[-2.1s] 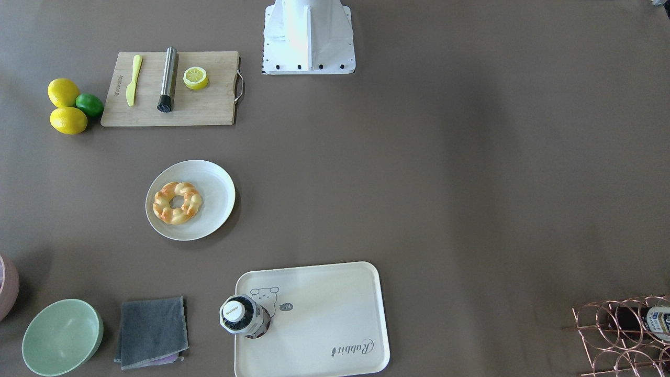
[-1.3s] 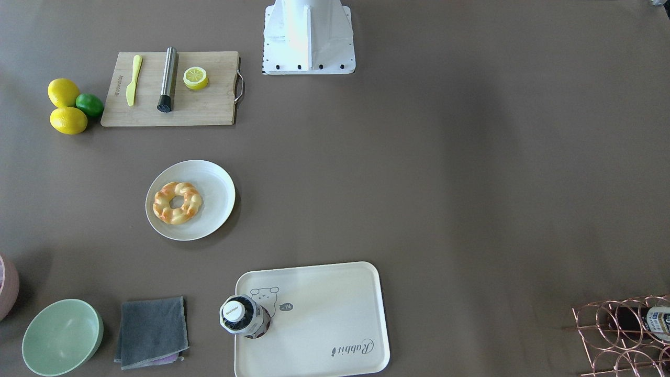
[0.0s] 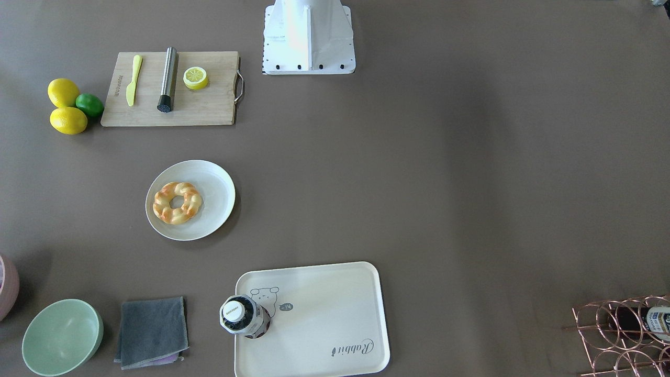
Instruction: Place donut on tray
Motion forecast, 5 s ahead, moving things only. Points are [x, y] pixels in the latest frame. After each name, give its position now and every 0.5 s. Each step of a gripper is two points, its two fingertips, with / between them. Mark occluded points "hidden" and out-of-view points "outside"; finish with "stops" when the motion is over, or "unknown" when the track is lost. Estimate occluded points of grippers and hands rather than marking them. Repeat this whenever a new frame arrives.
round white plate: [191, 200] [191, 200] [191, 200] [191, 200] [191, 200] [191, 200] [194, 200] [198, 201] [203, 201] [208, 199] [213, 196]
golden twisted donut: [177, 203] [177, 203] [177, 203] [177, 203] [177, 203] [177, 203] [180, 203] [185, 203] [189, 203] [197, 201] [205, 199]
robot's right gripper: outside outside outside outside [121, 200]/[82, 205] [159, 193]/[128, 194] [149, 193]/[129, 193] [156, 193]/[145, 192] [164, 191]/[153, 191] [168, 189]/[158, 189] [170, 188]/[163, 188]

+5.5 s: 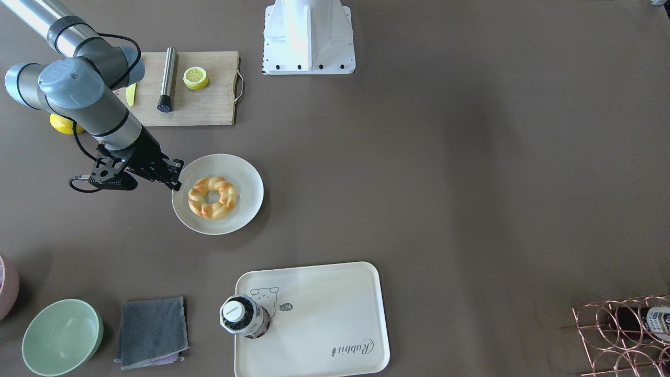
round white plate: [218, 194] [274, 180] [330, 166] [369, 166] [405, 167] [434, 169] [434, 172] [434, 171] [434, 171] [432, 185] [429, 205]
golden twisted donut: [213, 197] [267, 184] [322, 170] [360, 170] [395, 171] [424, 172] [425, 175] [424, 175] [423, 176] [422, 190] [420, 211]
robot's left gripper: outside outside [657, 170]/[626, 161] [555, 177]/[526, 170] [504, 176]/[476, 169] [492, 174]/[471, 168] [485, 174]/[474, 171] [482, 173]/[473, 171] [477, 172]/[476, 172] [478, 173]/[477, 173] [476, 191]/[475, 191]
robot's right gripper: [178, 188]/[177, 188] [216, 183]/[215, 183] [283, 165]/[282, 165] [329, 154]/[327, 154] [377, 157]/[376, 157] [388, 159]/[386, 159] [388, 162]/[387, 161] [388, 162]/[386, 162] [389, 164]/[383, 163] [405, 159]/[370, 160] [400, 161]/[354, 163]

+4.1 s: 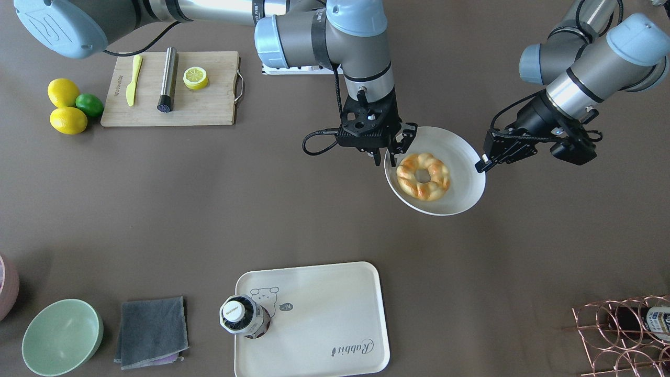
round white plate: [434, 171] [431, 191] [428, 211] [408, 260] [385, 313] [362, 326] [339, 324] [330, 323] stops
golden twisted donut: [423, 176] [421, 196] [420, 217] [401, 267] [379, 322] [355, 335] [331, 331] [324, 329] [330, 327] stops
robot's left gripper: [477, 172]/[476, 171] [478, 177]/[477, 176] [471, 202]/[470, 202] [452, 256]/[451, 256] [427, 298]/[427, 298] [394, 304]/[393, 304] [366, 296]/[365, 296] [413, 281]/[393, 287] [514, 221]/[479, 224] [653, 168]/[616, 165] outside
robot's right gripper: [393, 165]/[380, 164] [408, 155]/[367, 157] [382, 170]/[336, 172] [263, 214]/[217, 222] [131, 222]/[85, 236] [29, 217]/outside outside outside outside outside outside

